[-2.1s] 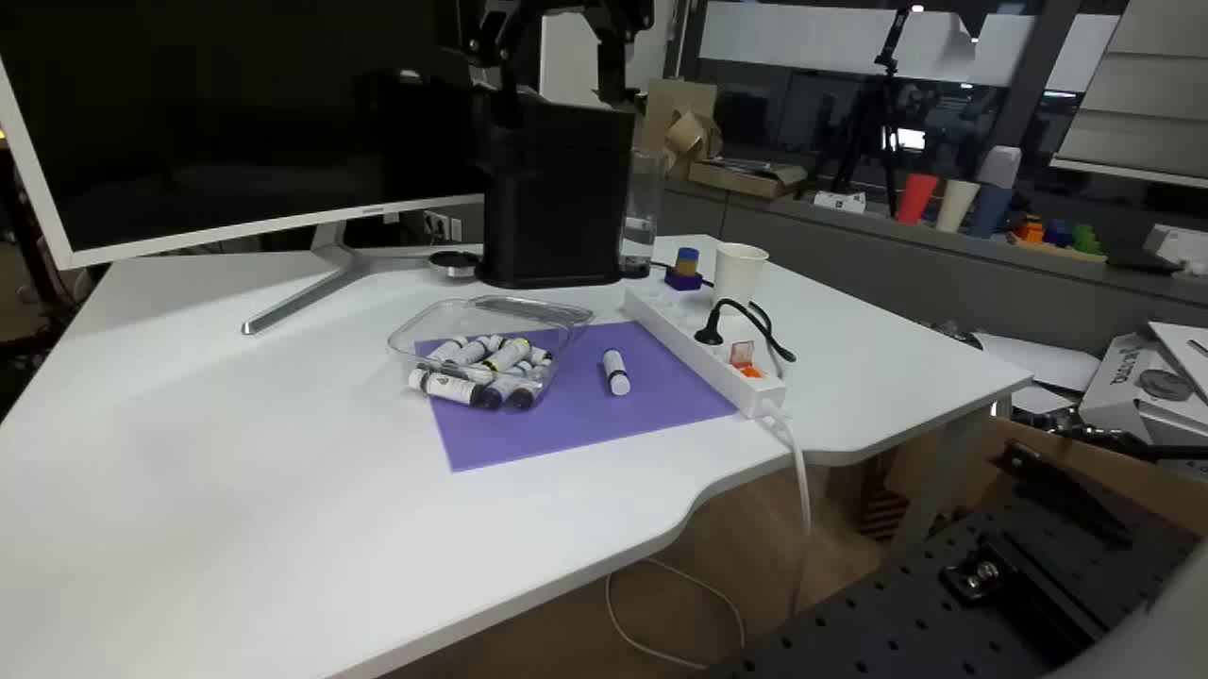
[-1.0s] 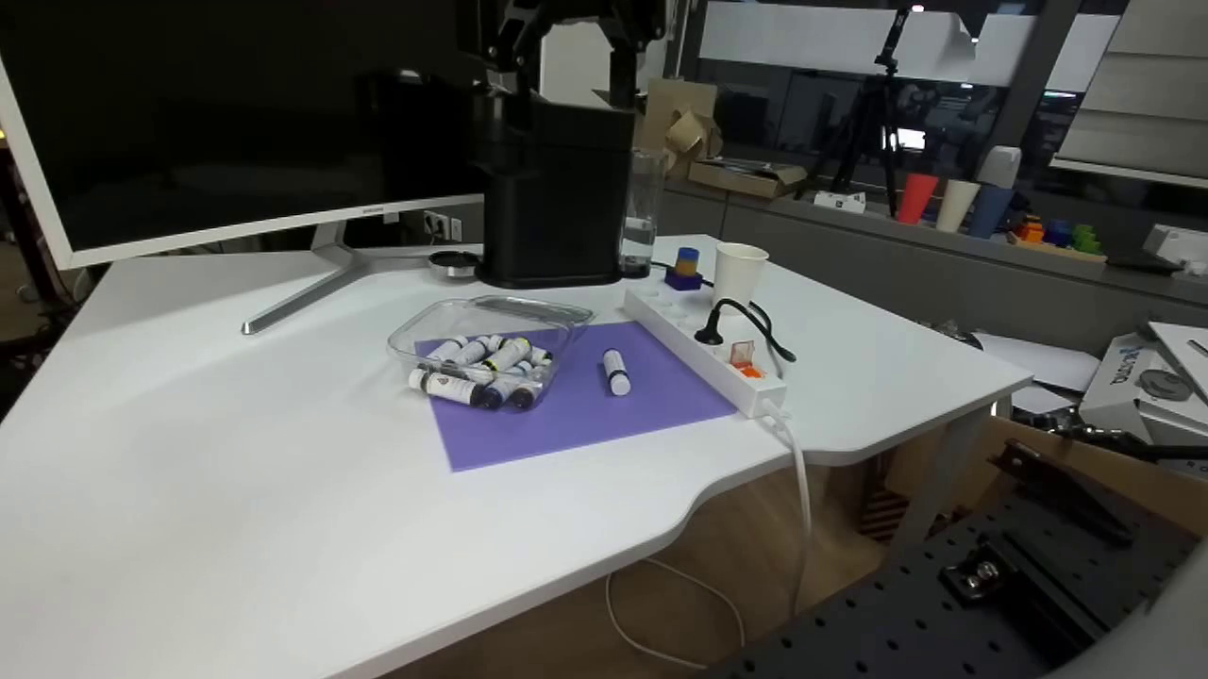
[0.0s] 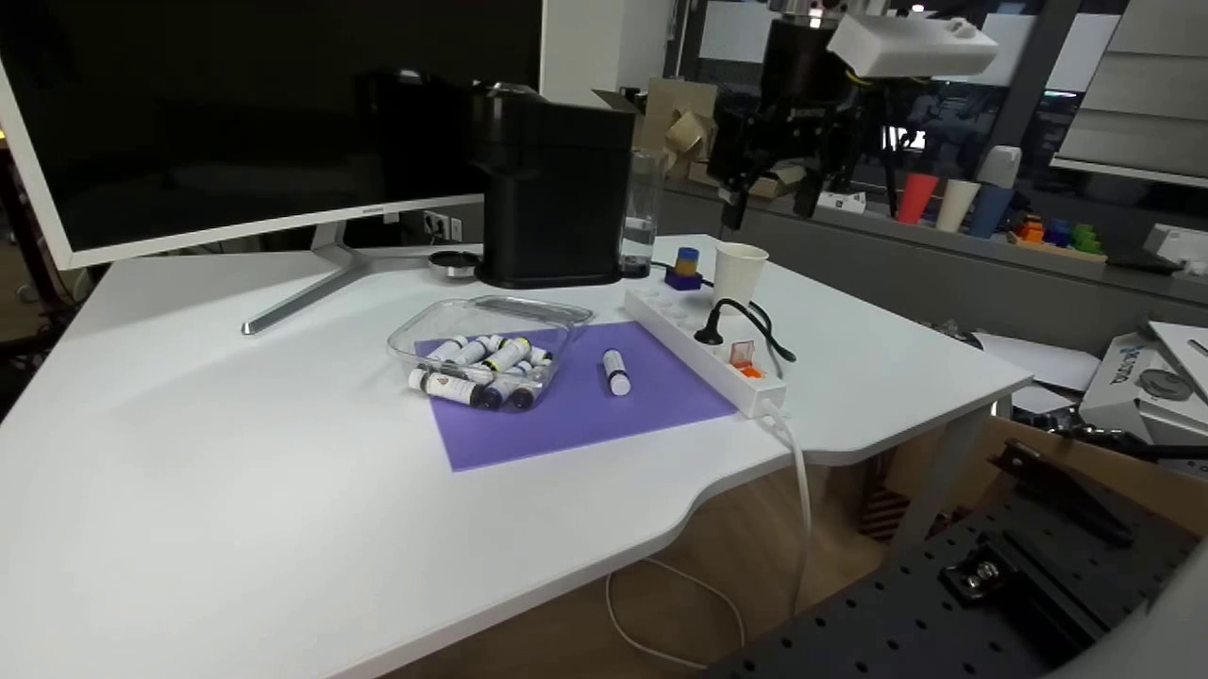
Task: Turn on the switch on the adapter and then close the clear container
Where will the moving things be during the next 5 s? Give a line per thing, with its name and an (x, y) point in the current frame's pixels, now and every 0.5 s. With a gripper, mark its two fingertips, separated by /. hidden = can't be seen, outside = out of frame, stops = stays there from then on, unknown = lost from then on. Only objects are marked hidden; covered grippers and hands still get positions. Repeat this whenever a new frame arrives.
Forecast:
gripper: (797, 212)/(733, 224) (804, 275)/(745, 285) (800, 281)/(742, 293) (770, 315)/(727, 326) (737, 351)/(722, 355) (728, 362)/(728, 362) (747, 367)/(746, 367) stops

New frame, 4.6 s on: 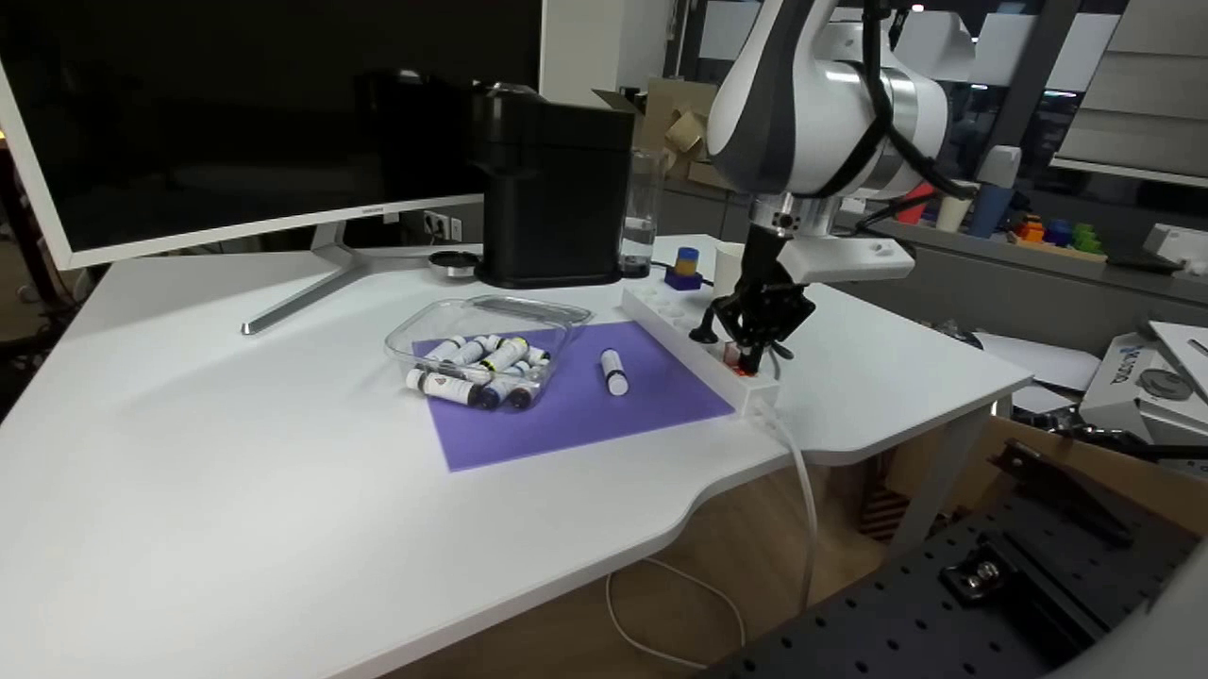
gripper: (747, 366)/(747, 366) (747, 368)/(746, 368) (716, 334)/(715, 334) (701, 255)/(682, 256) (652, 246)/(602, 227) (621, 288)/(562, 259) (620, 287)/(562, 258) (619, 304)/(562, 274) (610, 336)/(555, 305) (584, 330)/(534, 291) (579, 330)/(534, 286)

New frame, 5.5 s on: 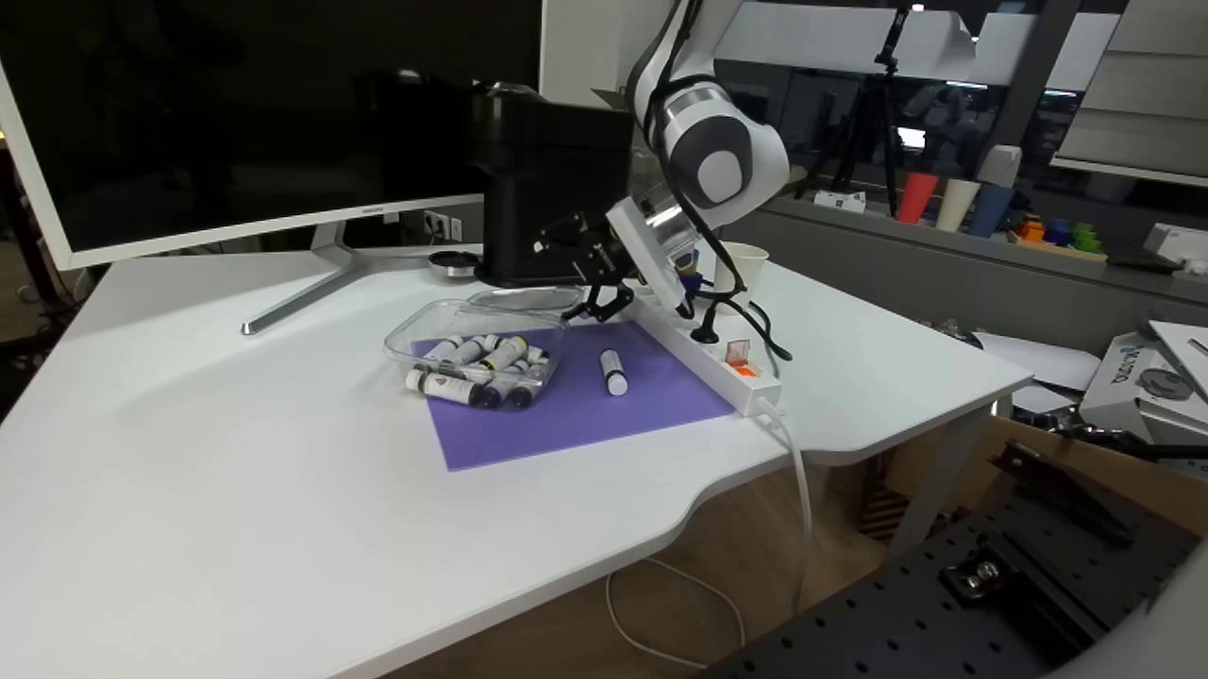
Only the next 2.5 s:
clear plastic container lid: (525, 300) (522, 277) (515, 252) (506, 243) (493, 260) (482, 305)
gripper: (563, 319)/(527, 269) (554, 299)/(525, 246) (544, 261)/(521, 206) (536, 244)/(515, 187) (525, 248)/(500, 192) (533, 253)/(506, 201)

